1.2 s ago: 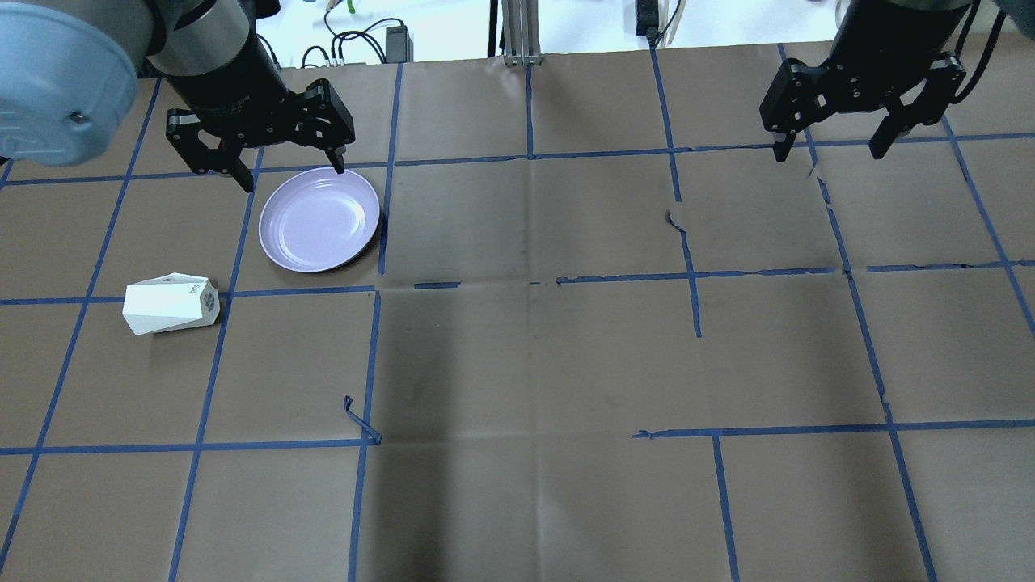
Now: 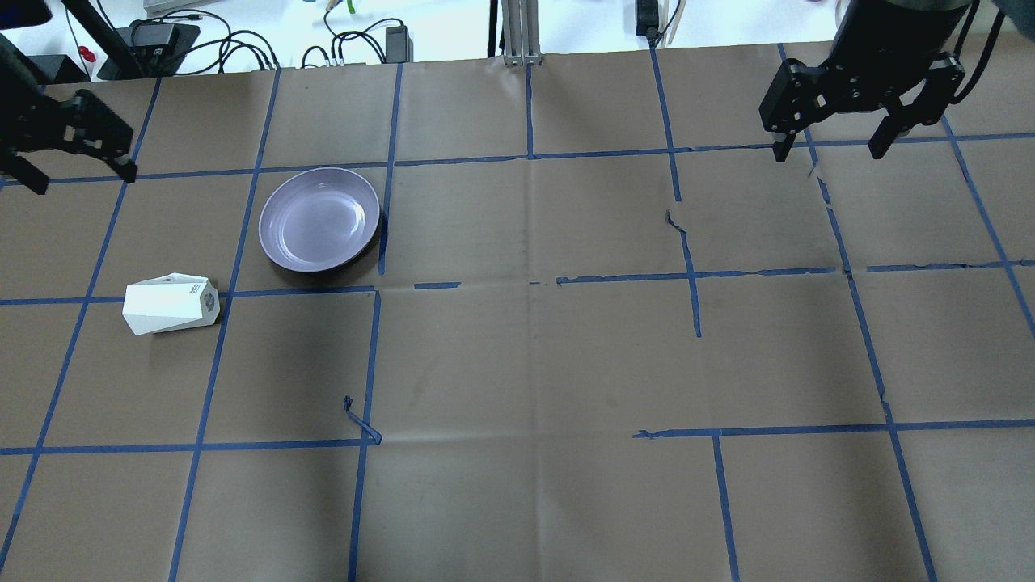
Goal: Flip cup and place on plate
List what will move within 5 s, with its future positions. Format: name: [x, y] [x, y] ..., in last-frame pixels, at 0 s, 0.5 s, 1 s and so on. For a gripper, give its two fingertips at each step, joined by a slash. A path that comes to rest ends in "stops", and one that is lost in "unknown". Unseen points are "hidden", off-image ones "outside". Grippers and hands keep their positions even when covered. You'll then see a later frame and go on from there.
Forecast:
white faceted cup: [170, 304] [170, 304] [170, 304] [170, 304] [170, 304] [170, 304] [170, 304] [170, 304] [170, 298] [155, 276] [124, 255]
robot's left gripper: [60, 184]/[142, 173] outside outside [33, 306]/[45, 292] [106, 327]/[99, 312] [133, 324]/[116, 308] [143, 311]/[121, 294] [147, 307]/[125, 291] [148, 299]/[144, 297] [136, 280]/[135, 280] [82, 235]/[81, 234]

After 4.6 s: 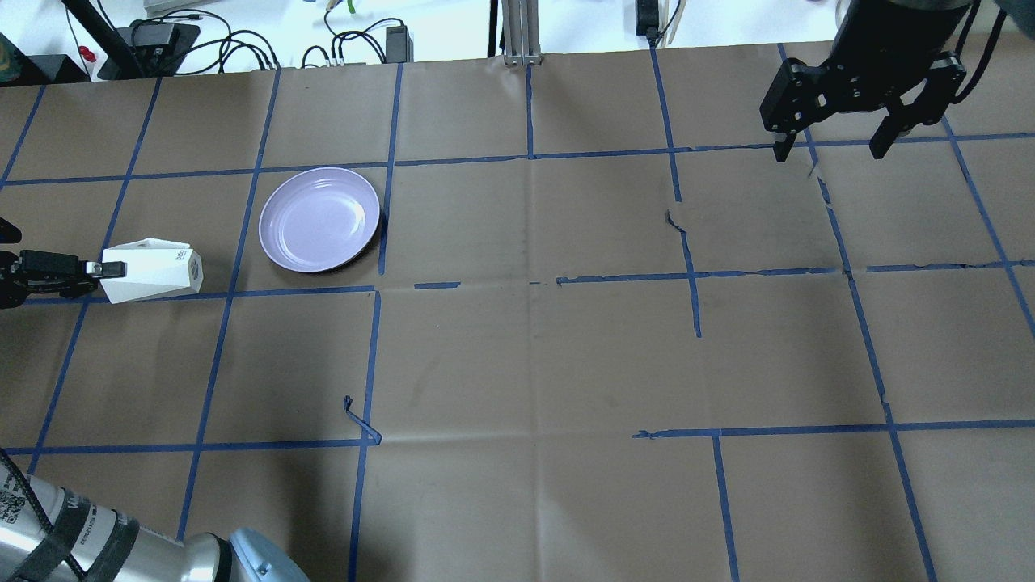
white faceted cup: [150, 270] [117, 251] [89, 233] [131, 199] [186, 187] [231, 192] [272, 200] [302, 205] [304, 202] stops
robot's left gripper: [126, 270]/[125, 270] [73, 230]/[72, 228] [67, 222]/[67, 220] [131, 185]/[133, 184] [209, 168]/[212, 168] [268, 186]/[271, 186] [313, 208]/[315, 208] [319, 201]/[321, 201] [317, 195]/[319, 195] [301, 189]/[338, 195] [274, 161]/[332, 171]

